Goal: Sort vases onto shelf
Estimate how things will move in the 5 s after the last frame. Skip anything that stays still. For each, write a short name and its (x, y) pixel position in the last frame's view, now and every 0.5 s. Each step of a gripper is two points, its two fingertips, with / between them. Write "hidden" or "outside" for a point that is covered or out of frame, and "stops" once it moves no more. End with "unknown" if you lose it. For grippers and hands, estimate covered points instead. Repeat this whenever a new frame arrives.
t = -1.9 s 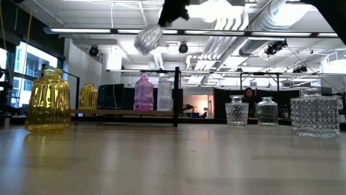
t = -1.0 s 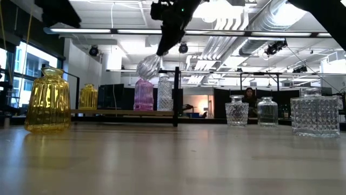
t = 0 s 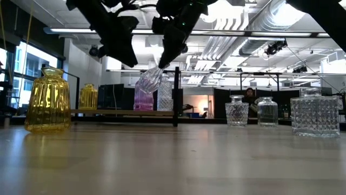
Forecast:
clear swirl-ribbed glass vase: (151, 79) (153, 80) (154, 81) (156, 84) (157, 88) (156, 90) (155, 90) (155, 91) stops
robot's left gripper: (134, 67)/(137, 65) (123, 77)/(127, 74) (132, 69)/(136, 64) (141, 84)/(144, 79) (145, 91)/(149, 87) (144, 93)/(148, 89) (143, 94)/(147, 91) stops
robot's right gripper: (160, 68)/(160, 68) (161, 69)/(161, 69) (163, 70)/(163, 70) (164, 71)/(164, 71) (163, 78)/(163, 78) (163, 78)/(163, 78) (160, 76)/(160, 76) (160, 75)/(160, 76) (159, 74)/(159, 76) (161, 76)/(162, 77) (155, 72)/(156, 74)

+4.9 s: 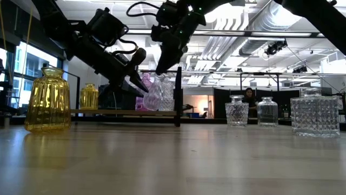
robot's left gripper: (144, 96)/(148, 93) (146, 100)/(150, 96) (149, 97)/(153, 93) (152, 95)/(156, 91) (140, 68)/(143, 64) (106, 44)/(109, 40) (96, 41)/(99, 37) (97, 40)/(99, 36) (96, 42)/(98, 38) stops
robot's right gripper: (156, 73)/(157, 74) (153, 72)/(154, 73) (157, 74)/(158, 75) (158, 64)/(159, 65) (156, 65)/(158, 67) (142, 81)/(147, 83) (149, 97)/(152, 98) (151, 96)/(151, 96) (154, 96)/(154, 96) (153, 94)/(153, 94) (153, 92)/(153, 92)

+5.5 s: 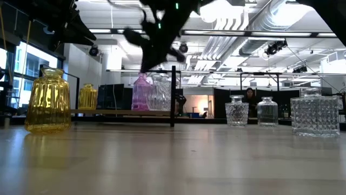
robot's left gripper: (94, 45)/(97, 41) (94, 45)/(97, 41) (100, 57)/(103, 54) (117, 61)/(120, 58) (119, 58)/(123, 54) (135, 63)/(137, 60) (152, 76)/(153, 75) (156, 82)/(156, 83) (156, 88)/(156, 89) (157, 87)/(157, 88) (160, 88)/(160, 88)
robot's right gripper: (142, 72)/(142, 72) (146, 43)/(146, 43) (158, 50)/(158, 50) (147, 40)/(147, 40) outside outside outside outside stops

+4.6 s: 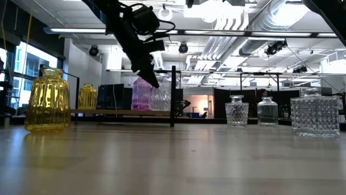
robot's left gripper: (158, 87)/(158, 88) (160, 90)/(160, 91) (162, 90)/(162, 91) (166, 88)/(166, 90) (169, 75)/(168, 77) (163, 79)/(160, 80) (160, 89)/(156, 91) (158, 98)/(155, 99) (164, 95)/(160, 97) stops
robot's right gripper: outside outside outside outside outside (173, 10)/(173, 10) (170, 9)/(170, 9) (169, 8)/(169, 8) stops

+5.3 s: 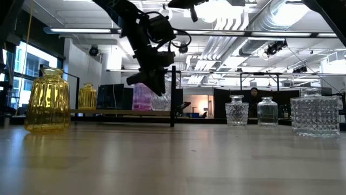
clear tapered diamond-pattern vase: (237, 112) (237, 112) (237, 112) (237, 112) (237, 112) (237, 112) (237, 112) (237, 112) (240, 112) (238, 112) (210, 99)
robot's left gripper: (163, 93)/(160, 96) (167, 91)/(165, 94) (169, 90)/(167, 92) (169, 79)/(167, 82) (150, 20)/(150, 20) (122, 8)/(122, 6) (105, 5)/(106, 4) stops
robot's right gripper: (167, 6)/(167, 6) (167, 6)/(167, 6) (167, 5)/(167, 5) (167, 5)/(167, 5) (172, 13)/(172, 13) (213, 44)/(213, 45) (237, 72)/(239, 74) (235, 93)/(237, 94) (238, 104)/(240, 104) (236, 107)/(237, 107) (212, 89)/(212, 89)

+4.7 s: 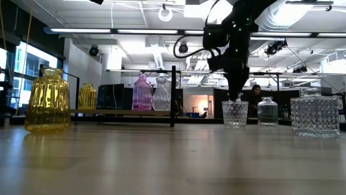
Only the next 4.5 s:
clear tapered diamond-pattern vase: (235, 112) (190, 85) (144, 55) (141, 76) (141, 74) (143, 77) (146, 84) (147, 87) (148, 88) (148, 89)
robot's left gripper: (103, 4)/(104, 2) (103, 4)/(104, 2) (100, 7)/(100, 5) (98, 41)/(98, 40) (116, 68)/(117, 66) (127, 80)/(129, 79) (132, 85)/(134, 84) (134, 87)/(137, 86) stops
robot's right gripper: (234, 106)/(234, 106) (193, 70)/(193, 71) (142, 36)/(143, 37) (142, 60)/(142, 61) (144, 63)/(145, 63) (145, 65)/(146, 66) (145, 72)/(146, 72) (147, 73)/(148, 74) (149, 74)/(149, 75) (148, 79)/(149, 79)

